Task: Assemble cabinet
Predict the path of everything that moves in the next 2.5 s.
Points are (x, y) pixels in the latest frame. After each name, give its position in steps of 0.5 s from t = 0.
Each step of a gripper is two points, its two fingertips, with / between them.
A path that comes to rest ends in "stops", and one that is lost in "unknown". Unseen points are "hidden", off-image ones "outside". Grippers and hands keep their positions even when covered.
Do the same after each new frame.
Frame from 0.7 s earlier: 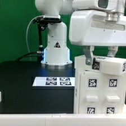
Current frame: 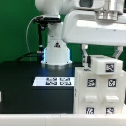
gripper: (90, 63)/(110, 64) (91, 62)/(112, 64) (93, 61)/(110, 64) (99, 61)/(105, 65) (102, 59)/(110, 63) (105, 49)/(115, 51)

